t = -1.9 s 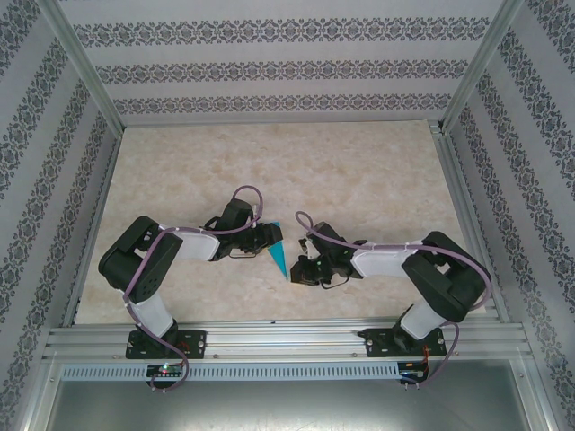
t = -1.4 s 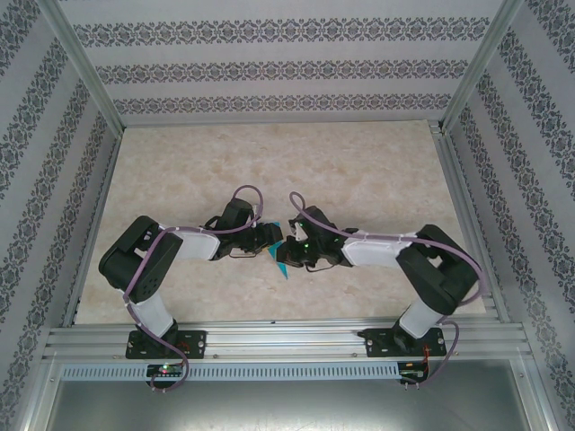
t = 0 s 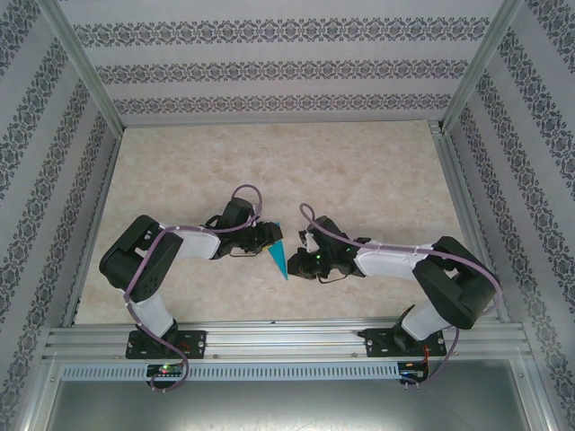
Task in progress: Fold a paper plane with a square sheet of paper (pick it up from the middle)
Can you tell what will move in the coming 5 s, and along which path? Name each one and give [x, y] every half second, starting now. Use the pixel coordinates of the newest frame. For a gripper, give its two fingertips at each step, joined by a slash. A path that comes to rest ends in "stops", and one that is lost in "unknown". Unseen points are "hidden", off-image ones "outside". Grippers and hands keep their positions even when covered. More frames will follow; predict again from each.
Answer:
robot's right gripper: [288, 272]/[290, 272] [283, 263]/[285, 264] [281, 260]/[283, 261] [280, 256]/[282, 257] [275, 257]/[277, 258] [280, 266]/[282, 266] [280, 265]/[283, 266] [270, 254]/[272, 255] [275, 265]/[277, 266] [275, 260]/[277, 260] [287, 264]/[290, 265]

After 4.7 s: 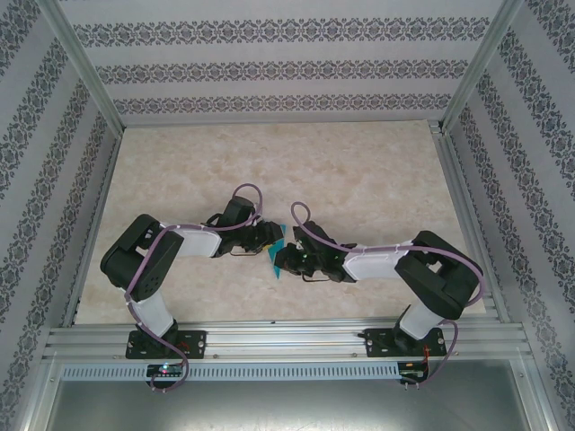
robot's left gripper: [275, 243]/[283, 237] [275, 243]/[283, 237] [275, 242]/[283, 237] [271, 239]/[283, 232] [276, 246]/[289, 240] [252, 222]/[267, 218] [267, 243]/[281, 239] [274, 244]/[286, 240] [258, 235]/[270, 229] [244, 224]/[256, 217] [280, 241]/[291, 238]
robot's right gripper: [276, 261]/[278, 262] [279, 258]/[282, 259] [273, 265]/[275, 266] [279, 267]/[281, 268] [286, 268]/[289, 269] stops

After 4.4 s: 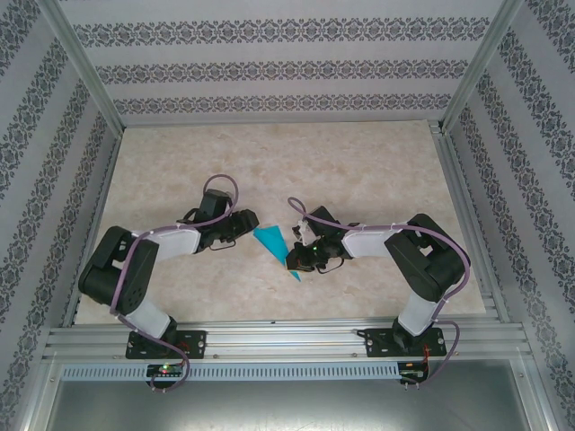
robot's left gripper: [244, 229]/[257, 222] [273, 236]/[284, 233] [277, 244]/[289, 241] [275, 243]/[285, 239] [275, 243]/[285, 239] [275, 243]/[285, 239] [275, 243]/[285, 238] [275, 243]/[285, 238] [273, 241]/[284, 235] [257, 226]/[266, 219] [244, 214]/[254, 208]
robot's right gripper: [288, 268]/[289, 268] [287, 268]/[288, 268] [286, 267]/[288, 268] [288, 267]/[290, 268] [301, 280]/[304, 280] [283, 268]/[286, 269] [296, 282]/[299, 282] [280, 259]/[283, 260] [283, 264]/[283, 264] stops

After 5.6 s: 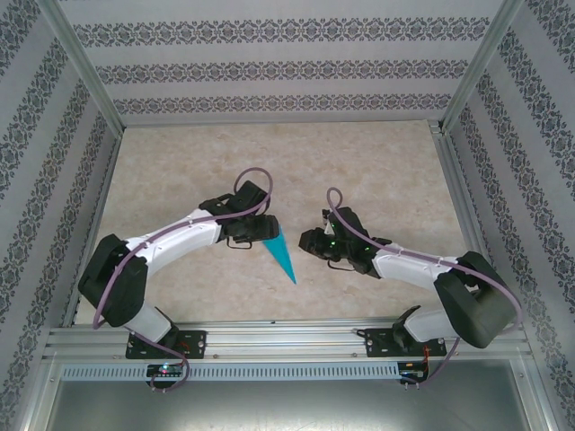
robot's left gripper: [253, 234]/[273, 232] [260, 242]/[284, 241] [255, 247]/[268, 246] [255, 248]/[262, 247] [255, 249]/[263, 248] [255, 249]/[263, 248] [254, 249]/[257, 249] [253, 251]/[254, 251] [251, 252]/[252, 251] [247, 248]/[249, 247] [225, 242]/[232, 240]
robot's right gripper: [299, 242]/[304, 244] [306, 249]/[312, 252] [296, 250]/[305, 253] [285, 251]/[294, 254] [276, 256]/[286, 258] [274, 258]/[284, 259] [278, 261]/[284, 261] [275, 257]/[283, 257] [271, 259]/[279, 258] [272, 260]/[277, 260] [289, 231]/[291, 230]

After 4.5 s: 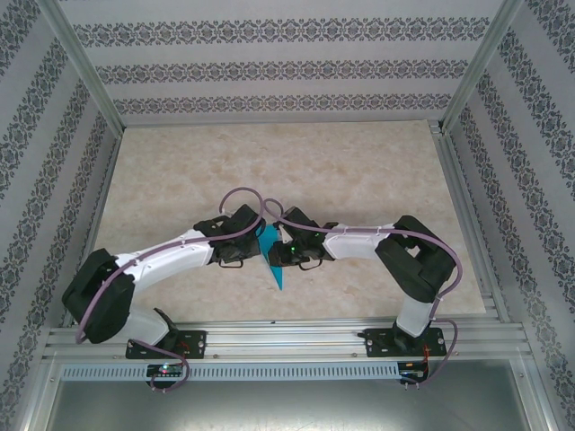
turquoise paper plane: [272, 251] [278, 243] [284, 235] [289, 227] [288, 225] stops
robot's left gripper: [247, 248]/[249, 247] [226, 242]/[232, 240] [218, 244]/[225, 241] [217, 245]/[223, 242] [217, 245]/[224, 243] [214, 239]/[221, 237] [158, 225]/[190, 211] [139, 227]/[171, 216] [161, 210]/[192, 207] [168, 206]/[198, 205] [168, 206]/[199, 205]
robot's right gripper: [272, 260]/[277, 260] [289, 231]/[290, 231] [294, 226]/[297, 226] [290, 230]/[297, 230] [286, 231]/[298, 231] [279, 213]/[303, 214] [366, 189]/[397, 195] [379, 207]/[409, 208] [372, 205]/[401, 205] [380, 195]/[411, 198] [381, 194]/[412, 198]

